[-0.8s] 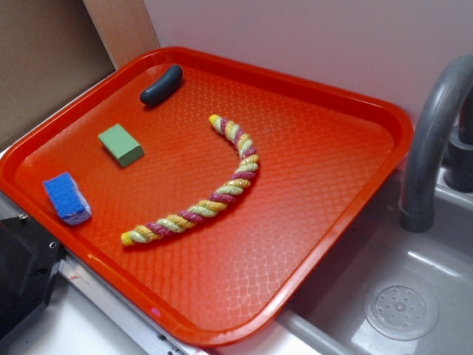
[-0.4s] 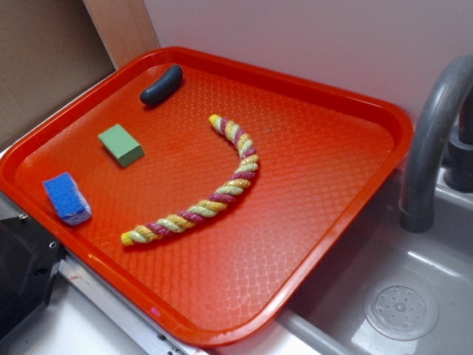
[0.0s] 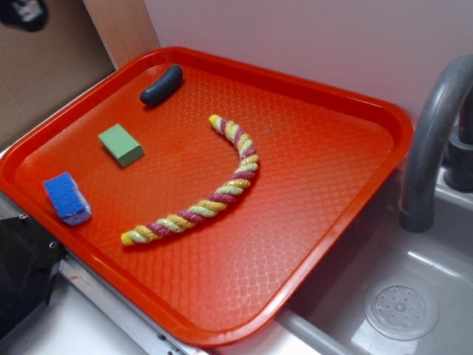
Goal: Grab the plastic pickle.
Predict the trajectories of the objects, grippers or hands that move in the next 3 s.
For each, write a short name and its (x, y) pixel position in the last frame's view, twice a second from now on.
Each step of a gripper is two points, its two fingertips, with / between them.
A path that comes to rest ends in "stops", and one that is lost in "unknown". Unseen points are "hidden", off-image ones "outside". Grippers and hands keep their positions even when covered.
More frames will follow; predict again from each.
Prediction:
dark green plastic pickle: (163, 85) (163, 85) (163, 85) (163, 85) (163, 85) (158, 80) (143, 55)
robot's right gripper: (27, 19)/(68, 29) (102, 35)/(144, 43) (147, 59)/(184, 68) (171, 85)/(204, 91) (174, 90)/(199, 96) (175, 90)/(197, 96) (169, 81)/(192, 89)

